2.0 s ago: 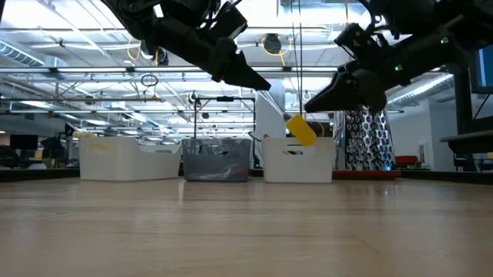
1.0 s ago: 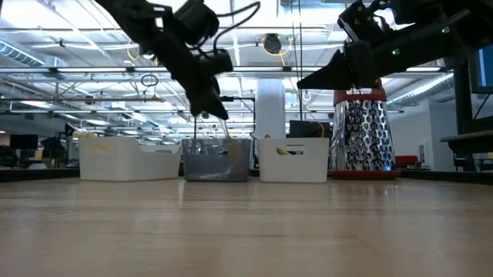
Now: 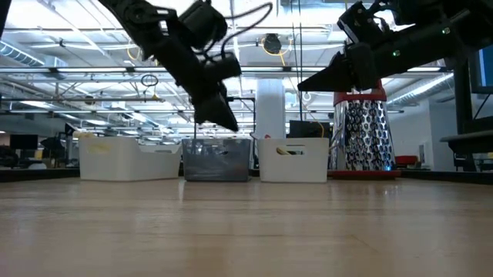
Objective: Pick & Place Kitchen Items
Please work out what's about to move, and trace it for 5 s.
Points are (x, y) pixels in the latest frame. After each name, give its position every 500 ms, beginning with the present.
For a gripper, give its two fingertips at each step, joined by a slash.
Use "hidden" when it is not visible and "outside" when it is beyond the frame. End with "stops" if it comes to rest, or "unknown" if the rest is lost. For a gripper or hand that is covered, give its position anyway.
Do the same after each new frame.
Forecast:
robot's left gripper: (237, 124)/(238, 130) (229, 76)/(228, 78) (187, 39)/(176, 33) (140, 18)/(126, 11) (116, 21)/(100, 14) (115, 36)/(99, 29) (116, 46)/(101, 39) stops
robot's right gripper: (300, 86)/(301, 85) (299, 84)/(300, 84) (310, 59)/(309, 61) (351, 28)/(346, 33) (389, 19)/(381, 25) (403, 30)/(395, 36) (403, 32)/(395, 39) (407, 34)/(397, 41) stops

